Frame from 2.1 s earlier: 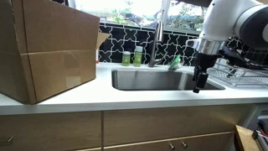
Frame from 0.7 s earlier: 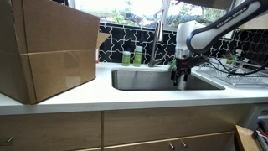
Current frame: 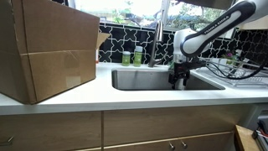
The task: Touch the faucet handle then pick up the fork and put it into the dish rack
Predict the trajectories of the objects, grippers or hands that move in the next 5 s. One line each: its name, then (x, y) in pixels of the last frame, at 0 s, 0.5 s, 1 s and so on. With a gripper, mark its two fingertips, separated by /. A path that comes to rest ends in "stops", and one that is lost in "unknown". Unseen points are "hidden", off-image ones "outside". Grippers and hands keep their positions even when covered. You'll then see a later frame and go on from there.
gripper: (184, 86)/(174, 89) (182, 89)/(170, 90) (182, 85)/(170, 87) (186, 74)/(175, 75) (185, 69)/(174, 70) (184, 54)/(175, 55) (183, 52)/(174, 53) (177, 50)/(169, 50) (172, 53)/(165, 54) (168, 53)/(164, 54) (166, 54)/(164, 55)

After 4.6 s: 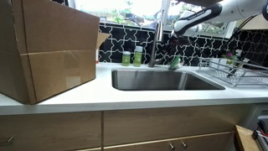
gripper: (168, 54)/(164, 54) (166, 54)/(164, 55) (166, 54)/(164, 55) (166, 54)/(164, 55) (166, 54)/(164, 55) (165, 55)/(162, 56) (165, 55)/(159, 56) (166, 54)/(160, 55) (178, 51)/(170, 52) (187, 56)/(179, 56) (186, 59)/(177, 59)

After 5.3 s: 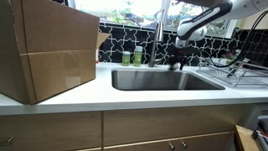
gripper: (181, 70)/(172, 71) (175, 81)/(166, 79) (170, 89)/(161, 86) (167, 92)/(157, 90) (166, 94)/(156, 93) (163, 96)/(154, 95) (160, 97)/(154, 97) (158, 98)/(156, 98) (159, 99)/(155, 98) (160, 99)/(152, 98) (157, 100)/(155, 100)

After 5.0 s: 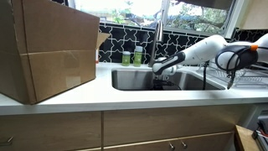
metal fork: hidden hidden hidden hidden (164, 86) (174, 80) (183, 75) (185, 73) (189, 70) (196, 63) (204, 56)
gripper: (157, 100)/(155, 100) (158, 100)/(157, 100) (158, 94)/(157, 94) (159, 90)/(159, 90) (163, 86)/(162, 86) (176, 77)/(175, 77) (185, 72)/(184, 72) (186, 72)/(185, 72) (190, 67)/(189, 67) (205, 55)/(204, 55) (206, 54)/(205, 54)

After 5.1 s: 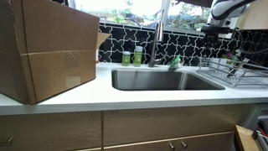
metal fork: (206, 54) (218, 46) (222, 48) (220, 50) (222, 51) (222, 52) (220, 53) (217, 54) (217, 55) (216, 56) (216, 58)
gripper: (207, 53)/(206, 53) (221, 44)/(220, 44) (225, 45)/(224, 44) (225, 45)/(224, 45) (227, 47)/(226, 47) (228, 47)/(227, 47) (222, 49)/(221, 49) (220, 50)/(219, 50) (220, 50)/(219, 50) (217, 52)/(217, 51) (216, 54)/(215, 54)

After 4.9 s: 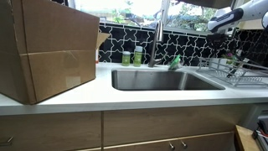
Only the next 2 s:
gripper: (216, 53)/(215, 53) (216, 55)/(212, 55) (219, 53)/(209, 52) (233, 43)/(220, 42) (248, 33)/(233, 33)

